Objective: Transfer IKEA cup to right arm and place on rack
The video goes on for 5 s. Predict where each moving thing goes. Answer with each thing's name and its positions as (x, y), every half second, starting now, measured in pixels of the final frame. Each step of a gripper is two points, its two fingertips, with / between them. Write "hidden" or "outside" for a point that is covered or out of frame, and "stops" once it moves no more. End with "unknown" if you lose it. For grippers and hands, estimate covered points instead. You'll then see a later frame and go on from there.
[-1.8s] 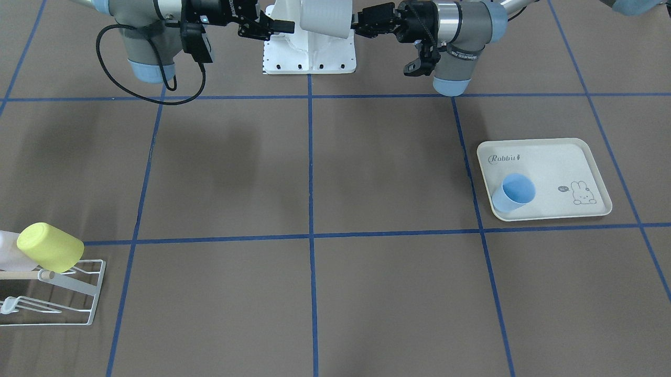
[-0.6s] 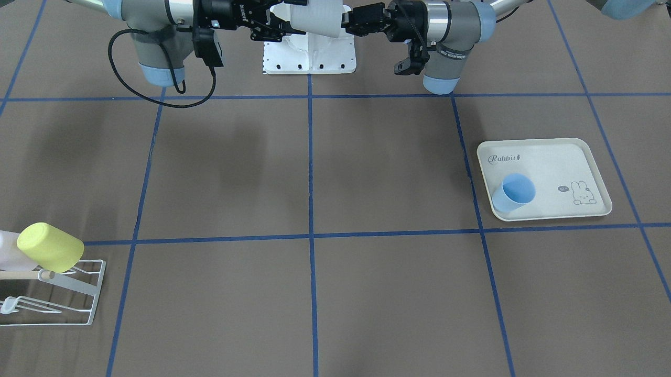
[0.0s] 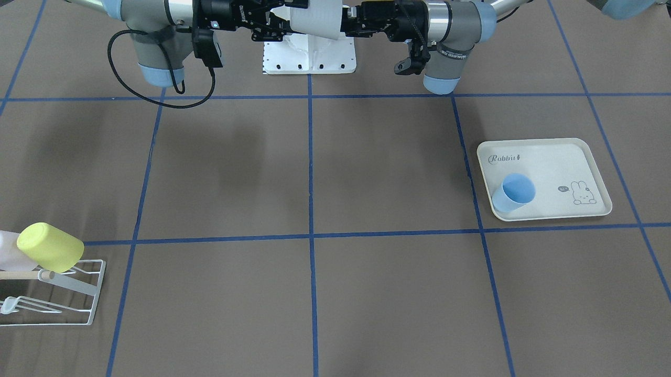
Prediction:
pale grey cup: (317, 18) (310, 21) (296, 37) (268, 82) (214, 138) (142, 202) (87, 241) (33, 277) (0, 299) hidden hidden
robot's left gripper: (326, 24)/(332, 15) (331, 29)/(341, 14) (334, 34)/(345, 18) (335, 58)/(340, 34) (355, 104)/(343, 75) (403, 150)/(376, 128) (469, 174)/(436, 158) (551, 184)/(512, 173) (603, 181)/(560, 170) stops
robot's right gripper: (309, 8)/(308, 31) (306, 6)/(305, 30) (286, 24)/(286, 49) (255, 70)/(252, 94) (218, 133)/(206, 151) (143, 187)/(122, 197) (60, 224)/(23, 231) (0, 258)/outside outside outside outside

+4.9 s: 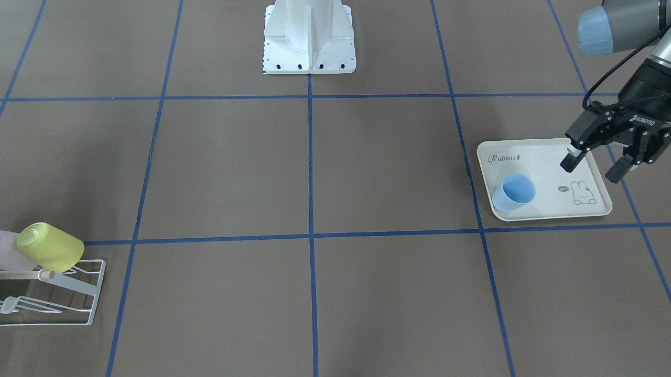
pale grey cup: hidden hidden hidden hidden hidden (0, 298) (0, 299) (1, 303) (3, 308) stops

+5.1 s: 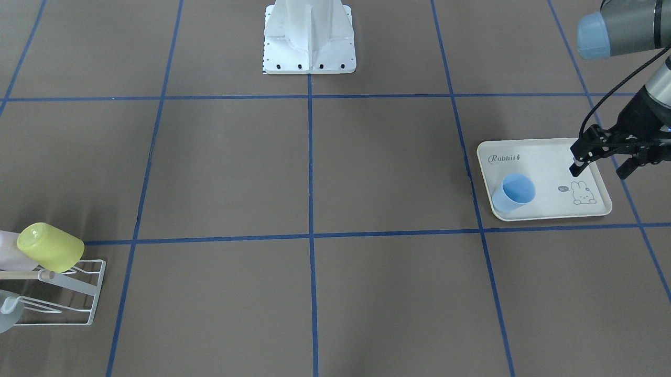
light blue cup: (514, 194) (514, 194) (514, 194) (514, 194) (514, 194) (514, 194) (516, 188) (542, 200) (590, 229) (552, 224) (498, 213)
robot's left gripper: (617, 176)/(573, 173) (573, 181)/(535, 183) (561, 187)/(524, 189) (551, 187)/(516, 188) (552, 190)/(517, 192) (540, 190)/(515, 192) (523, 185)/(522, 185) (573, 192)/(572, 192) (607, 215)/(606, 215) (557, 236)/(557, 237) (495, 228)/(495, 229)
robot's right gripper: outside (38, 202)/outside (76, 180)/(22, 180) (83, 179)/(30, 179) (86, 179)/(33, 179) (93, 179)/(39, 179) (94, 178)/(41, 179) (97, 177)/(43, 178) (97, 176)/(41, 178) (111, 167)/(54, 169) (134, 171)/(87, 175)

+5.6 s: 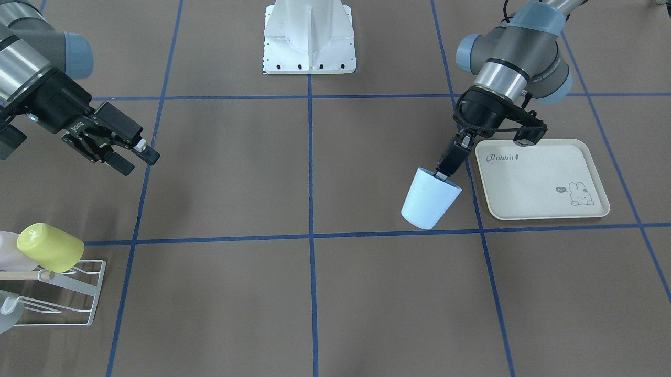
light blue cup: (430, 199) (400, 145) (370, 91) (345, 46) (341, 39) (336, 32) (328, 29) (319, 27) (315, 28) (311, 28) (308, 29)
robot's left gripper: (430, 192)/(430, 192) (393, 143)/(394, 142) (363, 86)/(364, 86) (347, 53)/(348, 52) (342, 39)/(342, 38) (340, 42)/(340, 41) (332, 38)/(332, 37) (324, 38)/(324, 37) (319, 37)/(319, 36) (316, 39)/(316, 38) (312, 39)/(312, 38)
robot's right gripper: (154, 162)/(130, 171) (170, 142)/(162, 156) (211, 94)/(206, 117) (249, 46)/(250, 77) (259, 25)/(265, 59) (275, 20)/(280, 58) (283, 23)/(287, 60) (287, 21)/(290, 59) stops

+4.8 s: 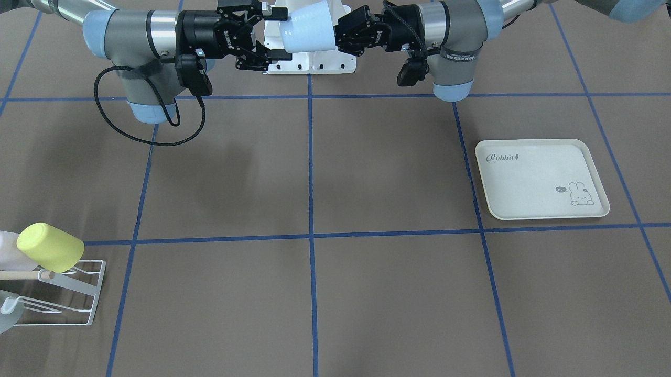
light blue cup: (308, 28) (307, 29) (306, 30) (305, 31) (305, 31) (306, 31) (309, 31) (299, 36) (286, 42) (273, 49) (234, 81)
robot's left gripper: (314, 38)/(314, 38) (311, 41)/(311, 40) (311, 42)/(311, 41) (311, 42)/(311, 41) (311, 42)/(311, 41) (311, 41)/(311, 41) (311, 42)/(311, 39) (315, 50)/(315, 28) (319, 53)/(319, 26) (320, 54)/(320, 27) (323, 71)/(320, 39)
robot's right gripper: (289, 19)/(292, 56) (289, 17)/(293, 54) (290, 17)/(294, 54) (292, 19)/(295, 55) (292, 20)/(295, 56) (293, 21)/(297, 55) (298, 27)/(300, 53) (297, 26)/(300, 52) (285, 29)/(289, 55) (263, 43)/(267, 69) (240, 73)/(242, 99)

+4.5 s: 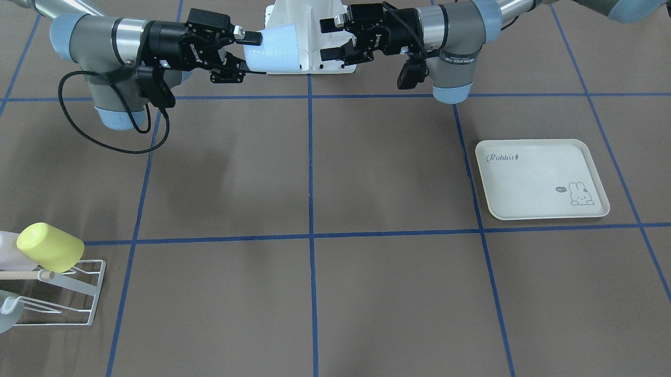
light blue cup: (273, 49) (234, 81) (195, 113) (157, 145) (91, 163) (35, 178) (20, 187) (5, 196) (1, 193) hidden hidden
robot's left gripper: (320, 54)/(320, 27) (323, 71)/(320, 39) (353, 115)/(340, 80) (408, 159)/(383, 131) (479, 199)/(443, 182) (550, 212)/(508, 201) (581, 213)/(537, 204) (589, 212)/(544, 204) (609, 210)/(563, 204) (643, 210)/(593, 205) (660, 207)/(608, 202)
robot's right gripper: (263, 44)/(267, 69) (240, 73)/(242, 99) (220, 103)/(217, 129) (157, 128)/(146, 153) (57, 149)/(40, 171) (15, 162)/outside outside outside outside outside outside

